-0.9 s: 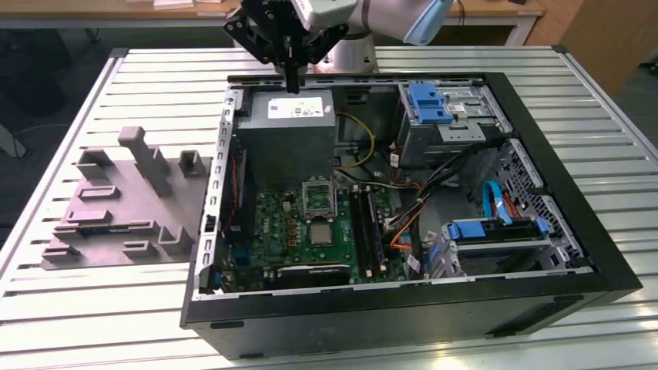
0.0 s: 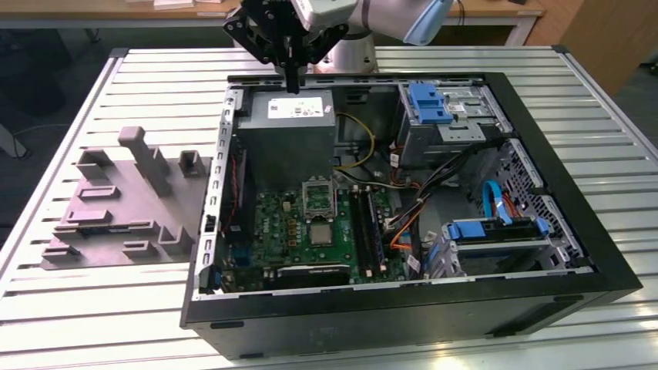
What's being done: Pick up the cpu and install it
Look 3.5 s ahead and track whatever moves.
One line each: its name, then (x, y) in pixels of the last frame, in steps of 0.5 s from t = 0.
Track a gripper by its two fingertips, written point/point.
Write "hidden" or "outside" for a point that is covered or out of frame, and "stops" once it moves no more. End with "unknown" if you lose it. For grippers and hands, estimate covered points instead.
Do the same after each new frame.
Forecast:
gripper: (295, 91)/(295, 91) (295, 91)/(295, 91) (295, 91)/(295, 91) (295, 95)/(295, 95) (295, 97)/(294, 97) (295, 102)/(294, 102) (295, 109)/(295, 109) (295, 116)/(295, 116)

